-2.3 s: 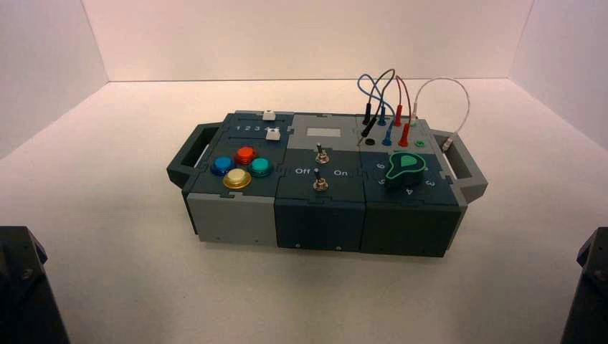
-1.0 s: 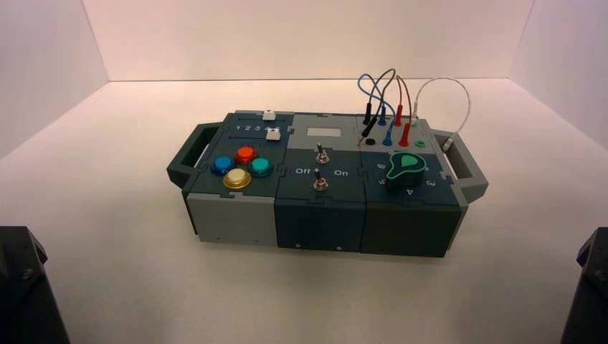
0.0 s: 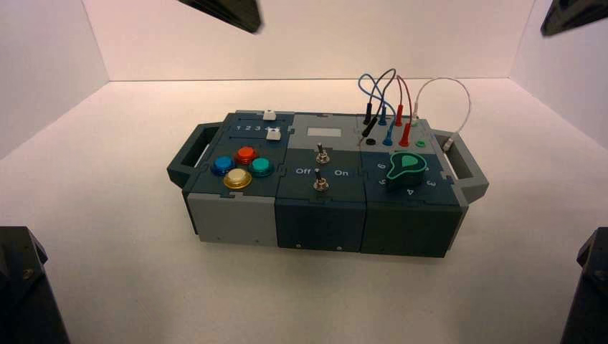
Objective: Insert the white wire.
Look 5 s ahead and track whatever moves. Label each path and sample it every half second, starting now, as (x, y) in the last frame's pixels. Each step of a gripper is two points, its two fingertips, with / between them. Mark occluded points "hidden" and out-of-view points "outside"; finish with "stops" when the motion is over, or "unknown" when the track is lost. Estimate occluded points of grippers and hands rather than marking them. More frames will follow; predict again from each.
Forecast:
white wire: (443, 108) (443, 108) (443, 108) (443, 108) (443, 108) (443, 108) (443, 108) (443, 108) (443, 108) (444, 105) (445, 96)
robot's left gripper: (262, 22)/(262, 22) (310, 42)/(310, 42) (324, 48)/(324, 48) (324, 52)/(325, 52) (324, 60)/(324, 60) (324, 57)/(324, 57) (324, 54)/(325, 54) stops
robot's right gripper: (567, 24)/(567, 24) (527, 54)/(549, 60) (480, 80)/(550, 97) (463, 100)/(530, 114) (442, 120)/(501, 131) (437, 119)/(494, 129) (433, 124)/(486, 132) (436, 126)/(483, 134) (442, 129)/(476, 134) (457, 132)/(461, 133) (463, 109)/(467, 109)

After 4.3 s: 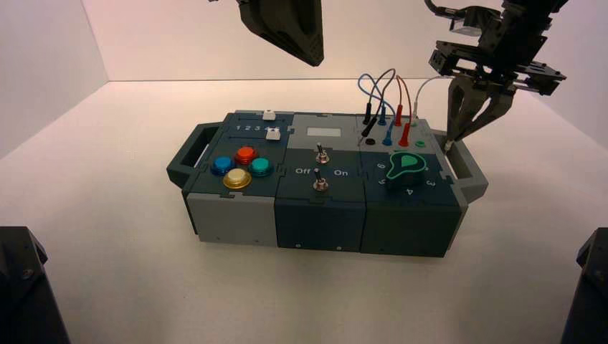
white wire: (444, 108) (445, 100) (446, 91) (444, 90) (440, 93) (436, 96) (434, 97) (433, 97) stops
robot's right gripper: (456, 132)/(462, 133) (459, 117)/(464, 118) (470, 100)/(475, 101) (466, 93)/(471, 94) (452, 100)/(456, 101) (449, 109)/(453, 110) (445, 111)/(449, 112) (442, 113)/(446, 114) (439, 114)/(443, 115) stops

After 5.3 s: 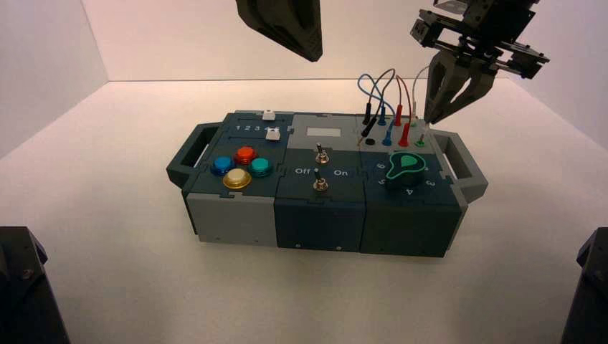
robot's left gripper: (323, 49)/(323, 49) (323, 49)/(323, 49) (323, 49)/(323, 49) (322, 48)/(323, 48) (322, 49)/(323, 49) (322, 42)/(322, 42) (321, 40)/(321, 40) (321, 40)/(321, 40) (321, 40)/(321, 40) (321, 39)/(321, 39) (320, 34)/(320, 34)
robot's right gripper: (434, 114)/(438, 115) (432, 115)/(436, 116) (429, 127)/(434, 128) (429, 119)/(433, 120) (427, 114)/(432, 115) (432, 107)/(436, 108) (437, 117)/(442, 118) (437, 117)/(441, 118) (436, 119)/(441, 120) (437, 114)/(441, 115) (434, 121)/(438, 122)

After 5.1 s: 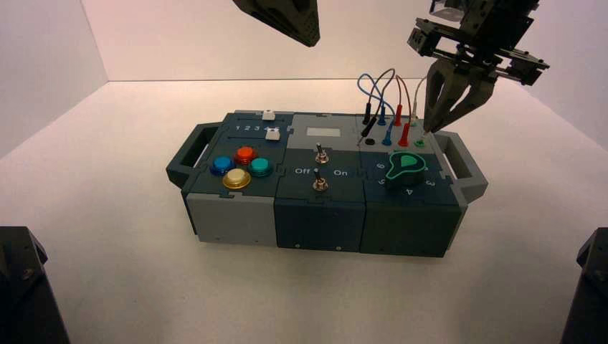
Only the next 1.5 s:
robot's right gripper: (434, 123)/(438, 124) (431, 125)/(435, 126) (429, 131)/(434, 132) (417, 128)/(457, 136)

